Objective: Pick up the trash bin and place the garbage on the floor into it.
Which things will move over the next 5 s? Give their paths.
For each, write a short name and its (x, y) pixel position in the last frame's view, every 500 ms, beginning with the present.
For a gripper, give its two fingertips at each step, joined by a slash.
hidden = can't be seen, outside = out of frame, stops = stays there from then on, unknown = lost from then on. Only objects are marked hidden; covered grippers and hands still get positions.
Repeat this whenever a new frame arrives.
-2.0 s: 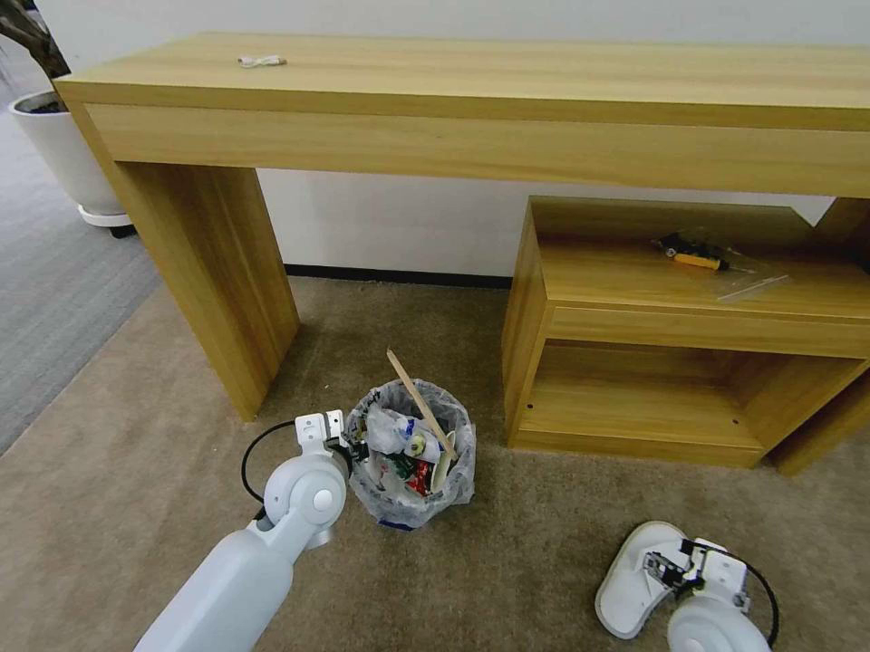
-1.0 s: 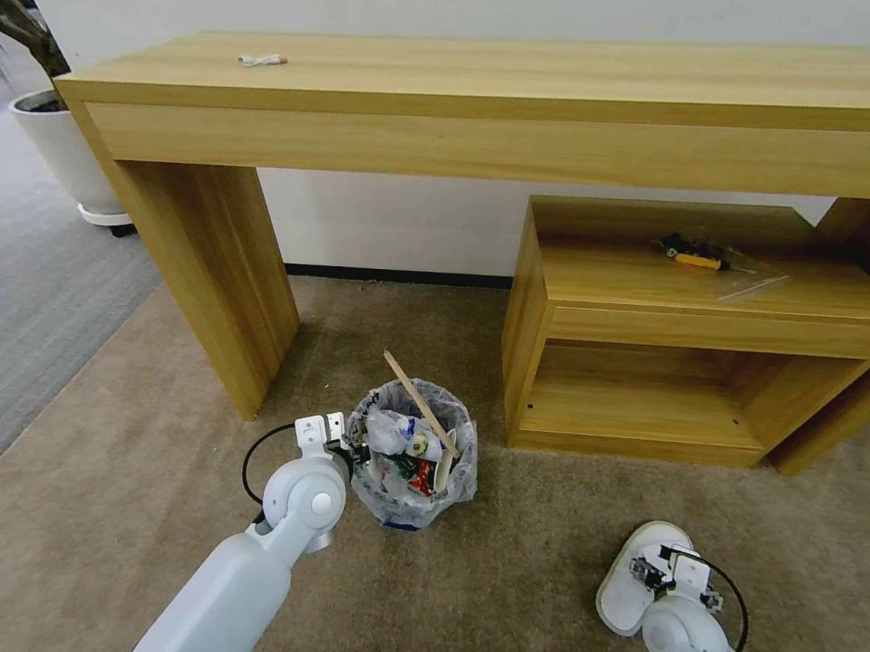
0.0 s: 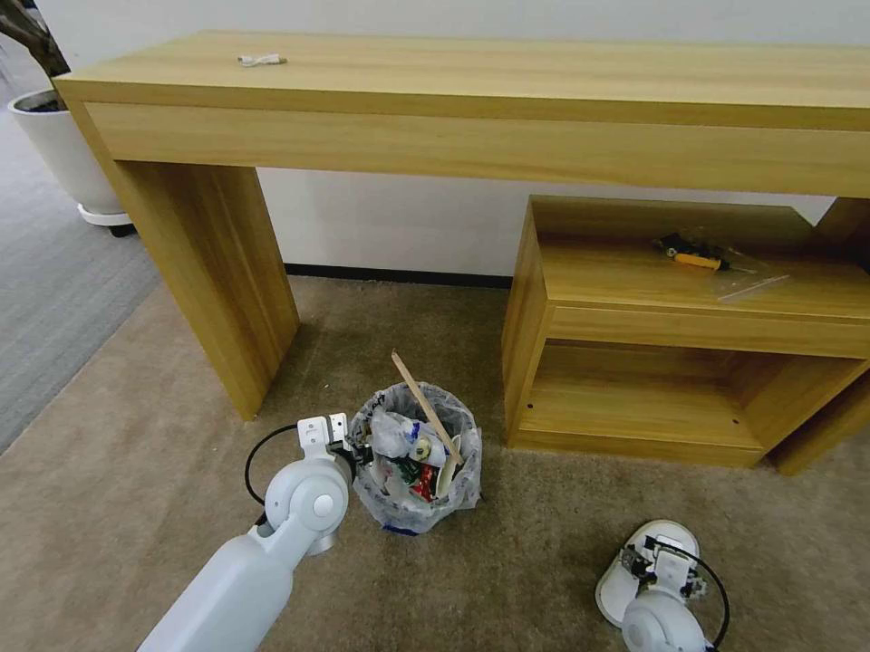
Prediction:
white slipper: (647, 575) (647, 574) (648, 574) (649, 574) (651, 574) (659, 575) (668, 575) stops
robot's right gripper: (690, 569)/(634, 546) (683, 570)/(627, 547) (668, 564)/(613, 540) (665, 559)/(611, 536) (681, 564)/(628, 540) (670, 556)/(645, 544) (669, 545)/(669, 545) (680, 562)/(656, 551) (707, 575)/(650, 549) (711, 584)/(651, 557) (717, 582)/(657, 555)

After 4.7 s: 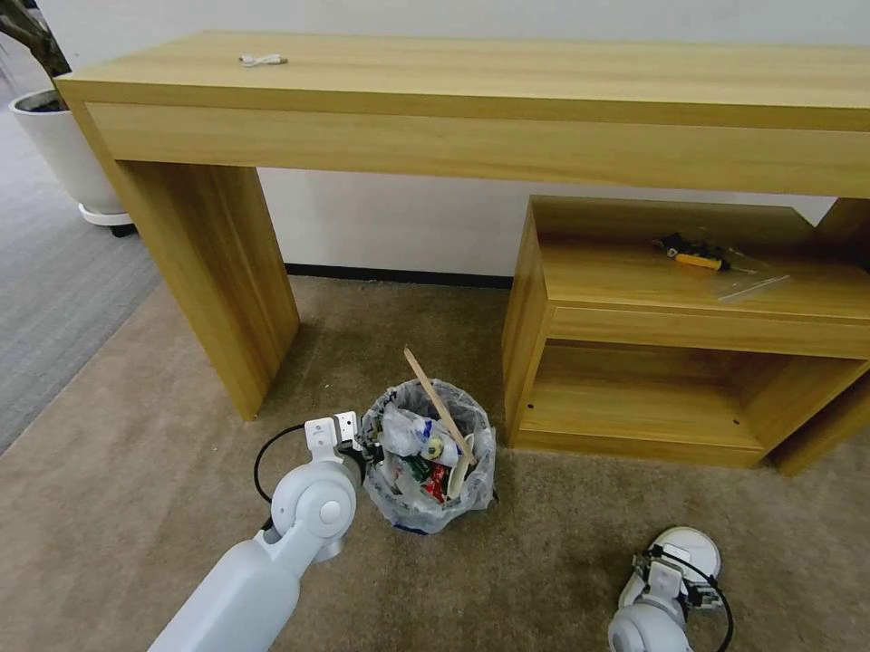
trash bin with plastic liner: (428, 456) (432, 455) (432, 452) (430, 453) (431, 454) (430, 456) (431, 459) (435, 458) (444, 455) (452, 454) (454, 453)
white slipper: (669, 575) (669, 575) (670, 576) (687, 583) (697, 591) (702, 579) (704, 505) (642, 416) (601, 424) (559, 420) (502, 426)
robot's left gripper: (373, 443)/(373, 443) (376, 442)/(376, 442) (376, 440)/(376, 440) (375, 440)/(375, 440) (375, 441)/(375, 441) (373, 445)/(373, 444) (376, 446)/(376, 446) (380, 445)/(380, 445) (390, 441)/(390, 441) (397, 442)/(397, 441) (399, 441)/(399, 441)
robot's right gripper: (712, 579)/(652, 553) (722, 586)/(661, 559) (726, 588)/(665, 562) (720, 583)/(687, 568) (704, 575)/(704, 575) (722, 558)/(722, 558) (709, 483)/(708, 483) (657, 402)/(657, 402) (607, 399)/(607, 399) (569, 402)/(569, 402) (487, 393)/(487, 393)

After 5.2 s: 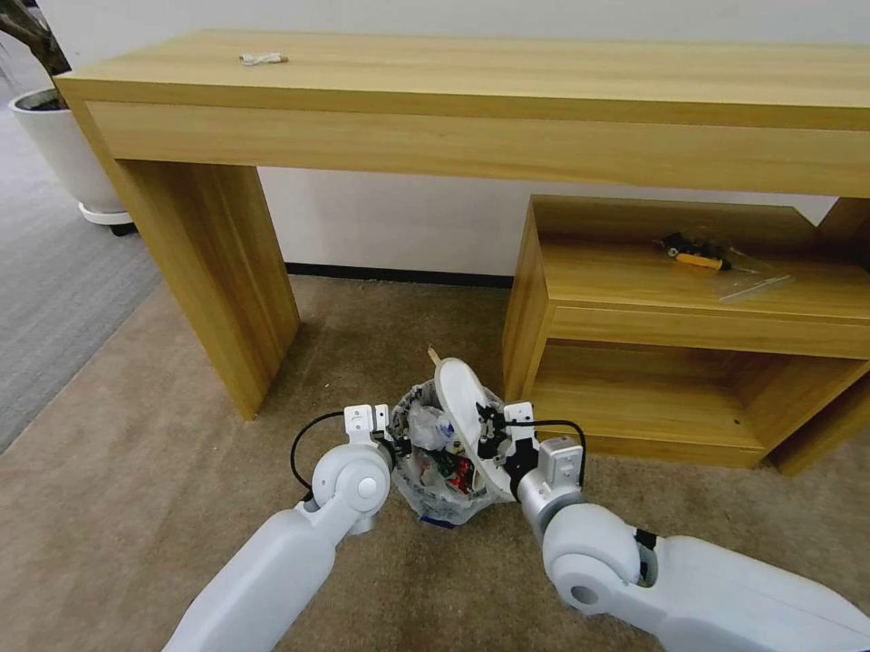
trash bin with plastic liner: (453, 452) (459, 455) (460, 457) (454, 458) (448, 451) (443, 441) (433, 432) (420, 433) (413, 440) (413, 444) (417, 449)
white slipper: (474, 431) (471, 438) (467, 442) (462, 441) (459, 434) (456, 424) (445, 413) (430, 413) (423, 419) stops
robot's left gripper: (400, 439)/(400, 439) (412, 439)/(412, 439) (402, 440)/(403, 440) (399, 444)/(399, 444) (394, 440)/(394, 440) (389, 426)/(390, 426) (379, 417)/(379, 417) (366, 420)/(367, 420) (358, 427)/(358, 427) (354, 437)/(354, 437) (361, 440)/(361, 439)
robot's right gripper: (477, 407)/(477, 407) (466, 419)/(466, 419) (471, 424)/(460, 426) (483, 414)/(444, 420) (494, 391)/(439, 398) (522, 371)/(466, 374) (599, 345)/(540, 343) (671, 335)/(608, 322) (683, 364)/(620, 349) (672, 377)/(612, 359) (656, 385)/(599, 365)

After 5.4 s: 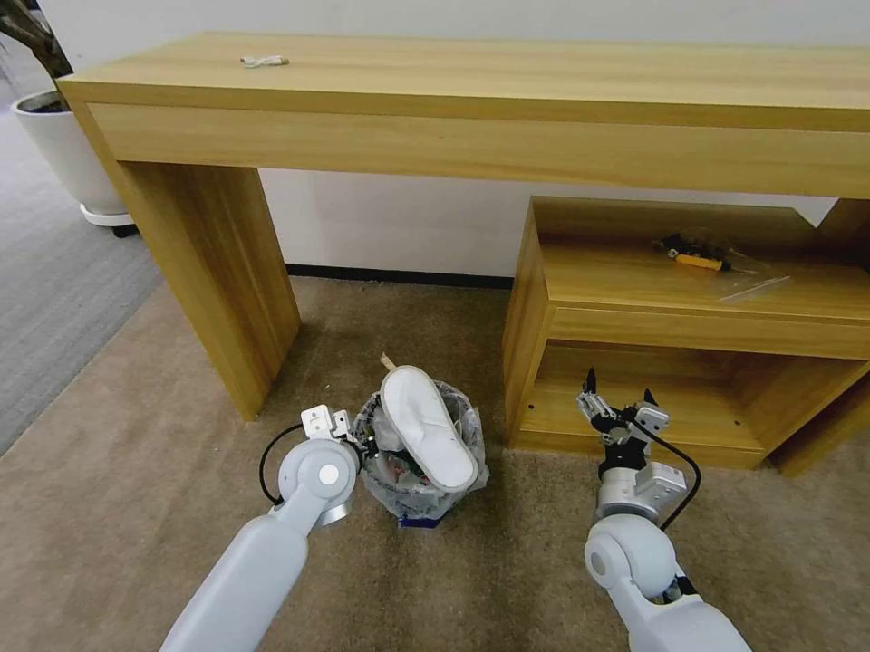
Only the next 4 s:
robot's left gripper: (368, 448)/(368, 448) (363, 448)/(369, 446) (350, 431)/(382, 420) (307, 402)/(356, 387) (282, 377)/(333, 362) (273, 386)/(326, 371) stops
robot's right gripper: (648, 392)/(592, 371) (647, 396)/(592, 374) (650, 396)/(594, 375) (657, 390)/(605, 365) (656, 407)/(603, 384) (656, 416)/(600, 395) (621, 423)/(566, 410) (615, 419)/(560, 407) (621, 413)/(565, 401)

